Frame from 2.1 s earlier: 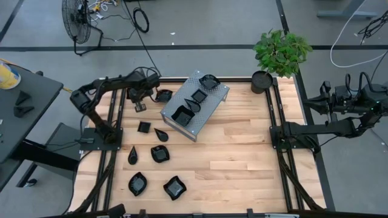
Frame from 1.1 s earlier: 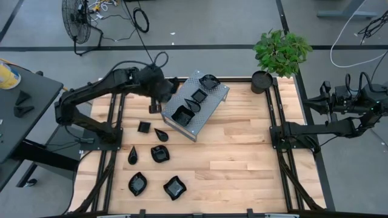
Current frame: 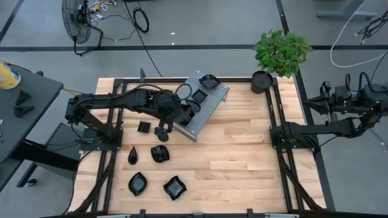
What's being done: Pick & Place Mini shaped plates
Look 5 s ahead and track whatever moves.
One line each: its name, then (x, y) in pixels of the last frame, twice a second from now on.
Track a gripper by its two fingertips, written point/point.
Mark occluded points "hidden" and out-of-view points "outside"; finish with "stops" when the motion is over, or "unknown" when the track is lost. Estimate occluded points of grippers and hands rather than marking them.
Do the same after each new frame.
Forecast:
robot's left gripper: (175, 119)/(175, 119) (176, 117)/(176, 117) (176, 115)/(175, 119) (169, 106)/(168, 111) (159, 98)/(159, 103) (153, 111)/(153, 115) (156, 124)/(154, 129) (159, 131)/(154, 138) (159, 132)/(154, 138) (160, 131)/(156, 136) (160, 131)/(157, 135)

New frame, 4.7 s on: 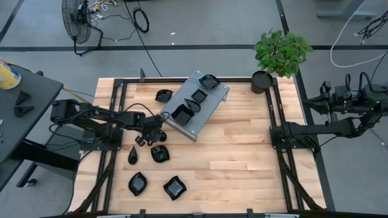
black teardrop-shaped mini plate: (161, 135) (161, 134) (161, 132) (159, 129) (163, 113) (178, 96) (190, 98) (191, 99) (193, 105) stops
robot's left gripper: (161, 131)/(156, 136) (160, 132)/(157, 134) (158, 133)/(158, 133) (155, 131)/(155, 131) (159, 113)/(159, 113) (176, 94)/(176, 94) (187, 98)/(187, 98) (188, 99)/(188, 99) (189, 98)/(187, 101) (183, 89)/(181, 93) (165, 86)/(164, 90)

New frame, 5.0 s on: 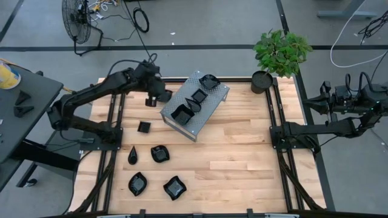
robot's left gripper: (165, 86)/(164, 90) (156, 85)/(158, 89) (152, 88)/(157, 93) (154, 93)/(160, 97) (156, 93)/(161, 97) (158, 95)/(160, 96) (159, 95)/(159, 95) (158, 96)/(158, 96) (158, 96)/(159, 96) (158, 96)/(161, 99) (159, 98)/(162, 100)

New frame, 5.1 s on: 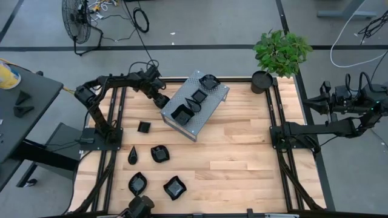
black leaf-shaped mini plate: (162, 101) (163, 101) (163, 91) (172, 68) (189, 67) (202, 71) (206, 78) (207, 77) (209, 77) (211, 80) (210, 83)
robot's left gripper: (160, 98)/(162, 100) (161, 98)/(161, 98) (159, 87)/(159, 87) (167, 64)/(167, 64) (187, 55)/(187, 55) (199, 68)/(199, 68) (203, 71)/(203, 71) (203, 70)/(203, 70) (205, 68)/(205, 68) (207, 72)/(207, 72) (206, 70)/(208, 72)

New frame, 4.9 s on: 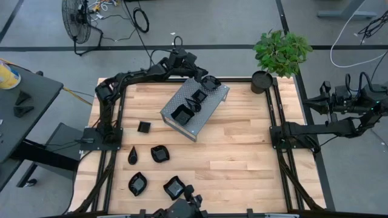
robot's left gripper: (206, 71)/(208, 72) (196, 62)/(199, 64) (178, 68)/(180, 72) (167, 77)/(169, 82) (158, 93)/(161, 97) (146, 105)/(150, 108) (135, 119)/(140, 121) (137, 123)/(143, 124) (139, 125)/(144, 126) stops

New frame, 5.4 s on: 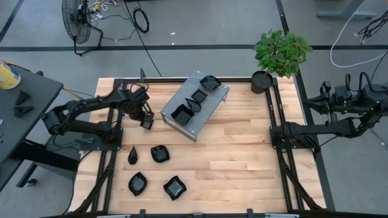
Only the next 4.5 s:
black square mini plate: (147, 123) (147, 110) (169, 87) (186, 83) (191, 84) (194, 85) (196, 86) (198, 89) (199, 91) (199, 92)
robot's left gripper: (144, 120)/(144, 120) (144, 107)/(144, 107) (163, 78)/(163, 78) (184, 79)/(184, 79) (190, 87)/(190, 87) (192, 76)/(192, 76) (194, 83)/(195, 83) (196, 88)/(196, 89) stops

